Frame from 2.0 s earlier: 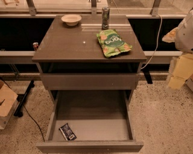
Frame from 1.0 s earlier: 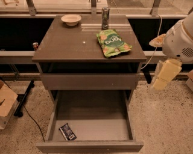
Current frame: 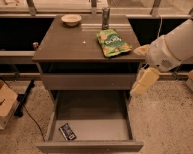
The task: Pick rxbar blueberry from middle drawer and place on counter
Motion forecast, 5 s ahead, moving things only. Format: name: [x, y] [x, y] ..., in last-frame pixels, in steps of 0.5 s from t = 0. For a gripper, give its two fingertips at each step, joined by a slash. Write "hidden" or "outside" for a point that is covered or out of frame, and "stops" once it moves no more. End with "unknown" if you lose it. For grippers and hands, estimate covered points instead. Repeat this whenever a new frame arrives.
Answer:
robot gripper: [134, 51]/[131, 95] [117, 63]/[114, 104] [109, 71]/[103, 109] [102, 75]/[96, 112] [93, 82]/[87, 117] [85, 87]/[80, 121] [82, 90]/[77, 123] [80, 91]/[75, 123] [76, 94]/[71, 124] [73, 96]/[68, 125] [72, 96]/[67, 126]

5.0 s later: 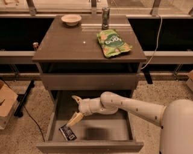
dark blue rxbar blueberry: [68, 132] [68, 132] [68, 132] [68, 132] [68, 132] [67, 133] [67, 133] [67, 132] [69, 125] [71, 122] [75, 117]
robot gripper: [72, 96]/[67, 126] [68, 100]/[66, 129] [66, 103]/[66, 132] [65, 108]/[66, 136] [64, 113]/[65, 140] [64, 119]/[66, 141] [63, 122]/[64, 141] [64, 123]/[63, 136] [65, 117]/[64, 125] [68, 113]/[68, 117] [72, 109]/[72, 112]

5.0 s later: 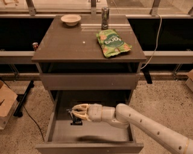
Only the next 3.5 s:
dark blue rxbar blueberry: [75, 117] [83, 110] [86, 96] [88, 80] [89, 63] [86, 58] [82, 50] [78, 43]
robot gripper: [72, 109]/[72, 112] [79, 100]/[79, 103] [82, 86]/[82, 89] [82, 69]/[82, 71] [83, 51]/[83, 54] [79, 47]/[79, 49] [75, 38]/[75, 41] [72, 31]/[71, 34]

